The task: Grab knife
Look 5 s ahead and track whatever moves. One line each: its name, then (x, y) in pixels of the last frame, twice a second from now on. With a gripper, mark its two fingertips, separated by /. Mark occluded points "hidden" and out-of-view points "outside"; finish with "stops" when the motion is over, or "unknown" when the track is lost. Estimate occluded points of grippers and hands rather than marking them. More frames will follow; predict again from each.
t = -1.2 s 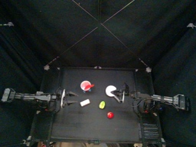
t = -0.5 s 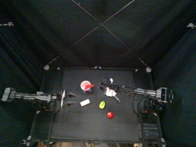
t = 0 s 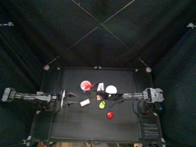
right gripper: (92, 84)/(91, 90) (92, 85)/(89, 89) (93, 85)/(88, 89) (92, 84)/(87, 89) (91, 84)/(87, 88) (92, 84)/(89, 88) (92, 85)/(90, 88) (92, 85)/(91, 87) (92, 85)/(91, 87) (92, 84)/(92, 86) (94, 85)/(94, 87)

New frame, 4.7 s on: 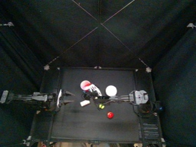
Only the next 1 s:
red plastic knife: (89, 85) (91, 86) (94, 88)
right gripper: (93, 84)/(92, 86) (95, 85)/(95, 87) (100, 89)/(99, 91)

